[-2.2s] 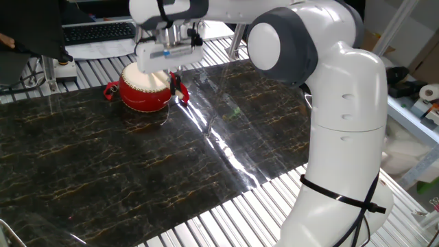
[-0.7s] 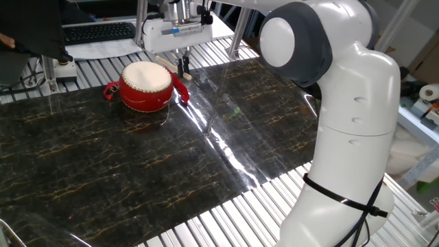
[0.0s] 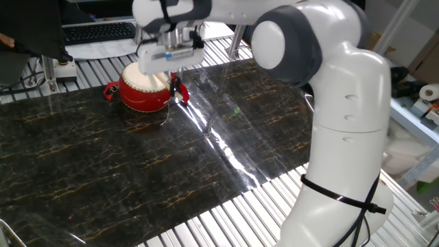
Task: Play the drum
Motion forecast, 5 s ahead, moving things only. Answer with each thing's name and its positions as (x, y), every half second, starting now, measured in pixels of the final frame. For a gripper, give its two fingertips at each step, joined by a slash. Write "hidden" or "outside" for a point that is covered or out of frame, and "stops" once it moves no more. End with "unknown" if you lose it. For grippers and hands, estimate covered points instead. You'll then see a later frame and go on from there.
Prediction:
wooden drumstick: (166, 86) (167, 81) (168, 75) (167, 65) (164, 64) (161, 66) (158, 68) (155, 70) stops
gripper: (177, 95)/(175, 96) (175, 99)/(173, 99) (178, 87)/(176, 88) (178, 71)/(175, 71) (172, 74)/(169, 74) (164, 78)/(162, 78) (161, 77)/(158, 78) (160, 81)/(158, 82) stops

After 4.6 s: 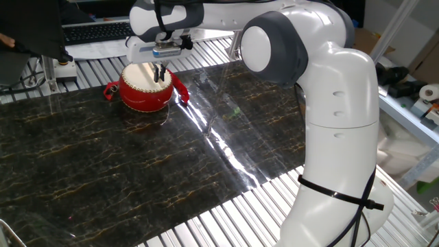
gripper: (160, 81)/(158, 82) (160, 81)/(158, 82) (160, 81)/(158, 82) (160, 81)/(158, 82) (172, 78)/(148, 82) (172, 78)/(148, 82) (172, 78)/(148, 82) (172, 78)/(148, 82) (169, 64)/(169, 64) (173, 65)/(173, 65) (185, 72)/(185, 72)

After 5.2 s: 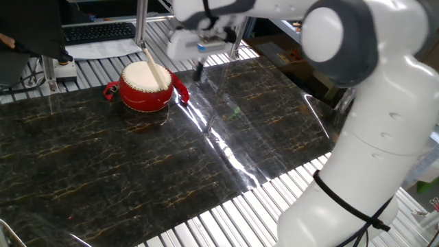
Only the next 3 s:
gripper: (194, 79)/(194, 79) (206, 88)/(206, 88) (207, 86)/(207, 86) (205, 85)/(205, 85) stops

